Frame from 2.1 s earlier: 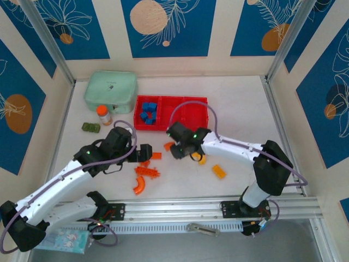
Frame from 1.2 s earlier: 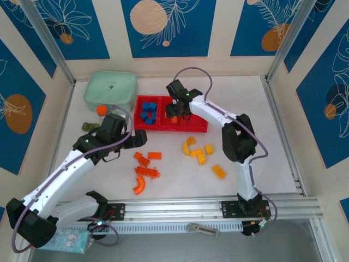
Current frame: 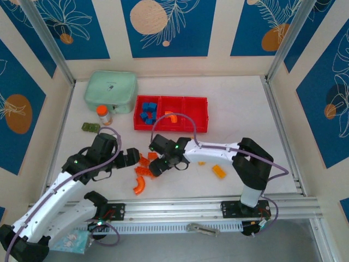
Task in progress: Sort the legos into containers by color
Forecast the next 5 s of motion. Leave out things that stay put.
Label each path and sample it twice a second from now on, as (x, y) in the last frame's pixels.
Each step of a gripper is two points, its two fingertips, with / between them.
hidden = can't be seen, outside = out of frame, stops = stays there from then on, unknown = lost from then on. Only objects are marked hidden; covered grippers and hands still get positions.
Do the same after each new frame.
orange curved lego piece: (171, 116) (171, 116) (171, 116) (171, 116) hidden hidden hidden (171, 116) (171, 116) (172, 114) (174, 108)
long orange lego chassis: (147, 172) (147, 172) (147, 171) (145, 169) (151, 160) (160, 146) (160, 142) (160, 138) stops
robot's left gripper: (118, 160)/(136, 155) (113, 162)/(132, 156) (109, 163)/(128, 157) (108, 162)/(128, 156) (108, 160)/(127, 154) (113, 151)/(132, 146) (118, 145)/(137, 140) (117, 144)/(136, 140) (114, 145)/(134, 140) (114, 145)/(134, 140) (119, 145)/(138, 140)
robot's right gripper: (156, 170)/(169, 160) (150, 179)/(161, 167) (147, 174)/(155, 164) (147, 171)/(151, 164) (148, 169)/(152, 163) (162, 142)/(165, 140) (168, 131)/(172, 130) (160, 141)/(170, 135) (158, 143)/(166, 135) (160, 142)/(164, 138) (164, 130)/(168, 127)

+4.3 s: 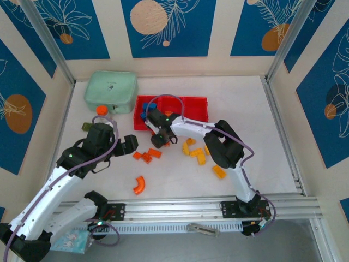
red three-compartment tray: (171, 114) (172, 110) (174, 106) (175, 103) stops
pile of blue lego bricks: (149, 113) (151, 109) (152, 105) (154, 101) stops
orange curved lego piece: (171, 116) (173, 111) (175, 105) (177, 100) (177, 100) (177, 100) (177, 100) (177, 100) (177, 100) (177, 100) hidden
long orange lego chassis: (160, 139) (162, 138) (164, 138) (166, 137) (173, 109) stops
orange rectangular lego brick: (155, 153) (155, 153) (155, 153) (155, 153) (155, 153) (155, 153) (155, 153) (155, 153) hidden (159, 134) hidden
robot's left gripper: (114, 145)/(134, 140) (115, 145)/(134, 141) (121, 142)/(140, 137) (120, 141)/(139, 136) (121, 140)/(140, 136) (121, 137)/(140, 133) (115, 140)/(134, 135) (108, 154)/(127, 148) (107, 154)/(127, 148) (107, 154)/(126, 148) (118, 145)/(137, 139)
robot's right gripper: (159, 143)/(165, 137) (161, 142)/(165, 138) (169, 119)/(174, 117) (166, 137)/(170, 135) (171, 114)/(176, 113) (172, 107)/(183, 105) (163, 127)/(175, 122) (154, 160)/(164, 150) (154, 159)/(161, 151) (157, 154)/(160, 150) (172, 113)/(176, 111)

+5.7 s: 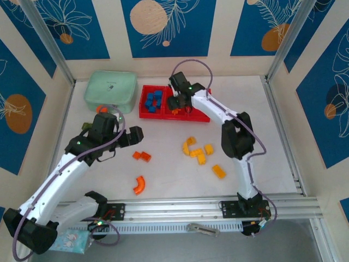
short orange lego brick: (146, 157) hidden hidden hidden hidden hidden hidden (170, 103) stops
robot's left gripper: (121, 138)/(140, 133) (108, 153)/(127, 147) (105, 161)/(124, 154) (106, 161)/(124, 154) (114, 154)/(132, 148) (123, 142)/(141, 137) (117, 143)/(136, 138) (106, 156)/(125, 150) stops
robot's right gripper: (172, 105)/(182, 102) (152, 151)/(165, 144) (143, 163)/(154, 153) (146, 157)/(150, 152) (161, 126)/(165, 123) (170, 101)/(180, 98) (159, 122)/(174, 116) (138, 156)/(151, 145) (133, 157)/(141, 148) (135, 158)/(140, 152) (138, 143)/(142, 139)

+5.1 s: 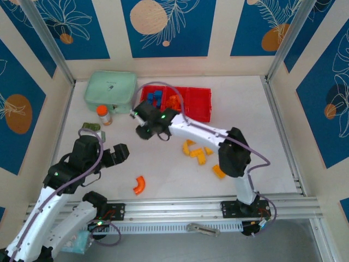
orange curved lego piece: (140, 186) (140, 186) (140, 186) (140, 186) (140, 186) (140, 186) (142, 183) (147, 178) (161, 137) (174, 102) (175, 102)
robot's left gripper: (107, 156)/(126, 149) (119, 144)/(137, 138) (120, 141)/(138, 136) (110, 152)/(128, 147) (102, 163)/(120, 156) (99, 167)/(117, 159) (98, 168)/(116, 160) (99, 166)/(116, 158) (114, 153)/(131, 145) (120, 148)/(137, 141) (122, 146)/(139, 139)
robot's right gripper: (143, 132)/(147, 129) (174, 99)/(180, 98) (169, 109)/(182, 105) (150, 144)/(165, 137) (143, 171)/(160, 166) (137, 179)/(149, 174) (139, 181)/(147, 178) (148, 170)/(154, 168) (180, 111)/(186, 112) (173, 94)/(183, 94) (185, 110)/(199, 109)

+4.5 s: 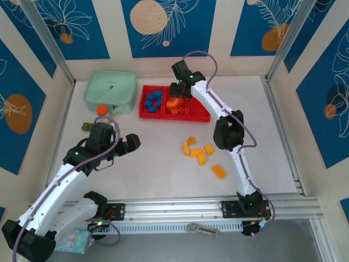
short yellow lego brick: (209, 149) (209, 149) (209, 149) (209, 149) (210, 149) (206, 131) (199, 105) stops
yellow rectangular lego brick: (186, 148) (186, 148) (186, 148) (186, 148) (186, 148) (186, 148) (186, 148) (186, 148) (185, 149) (181, 151) (179, 152)
robot's left gripper: (120, 148)/(137, 141) (121, 146)/(138, 139) (131, 151)/(148, 147) (141, 151)/(158, 148) (141, 151)/(158, 148) (143, 145)/(161, 143) (147, 140)/(164, 137) (147, 139)/(165, 136) (141, 145)/(159, 142) (137, 145)/(155, 142) (137, 145)/(155, 142)
robot's right gripper: (174, 94)/(183, 94) (182, 107)/(195, 106) (197, 137)/(212, 138) (202, 149)/(216, 150) (207, 149)/(215, 150) (206, 129)/(211, 130) (197, 102)/(205, 103) (196, 116)/(208, 117) (190, 139)/(203, 138) (186, 141)/(198, 140) (189, 140)/(197, 140)

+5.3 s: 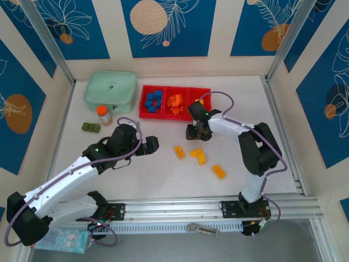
small yellow lego brick: (193, 136) hidden (201, 112) (201, 112) (201, 112) (201, 112) hidden (201, 112) hidden hidden (202, 110)
yellow rectangular lego brick: (179, 152) (179, 152) (179, 152) (179, 152) (179, 152) (183, 149) (193, 122) (197, 104) (196, 107) (195, 109) (194, 110)
robot's left gripper: (138, 145)/(156, 142) (145, 139)/(163, 136) (147, 135)/(164, 132) (138, 145)/(155, 142) (133, 151)/(150, 147) (132, 152)/(149, 148) (137, 147)/(155, 143) (140, 141)/(158, 137) (141, 139)/(158, 135) (139, 142)/(156, 138) (144, 153)/(160, 151)
robot's right gripper: (191, 137)/(199, 137) (200, 102)/(208, 103) (196, 99)/(208, 100) (178, 138)/(192, 135) (176, 152)/(187, 148) (180, 150)/(185, 148) (188, 125)/(194, 124) (196, 102)/(201, 103) (195, 106)/(205, 107) (194, 125)/(207, 125) (196, 153)/(210, 151)

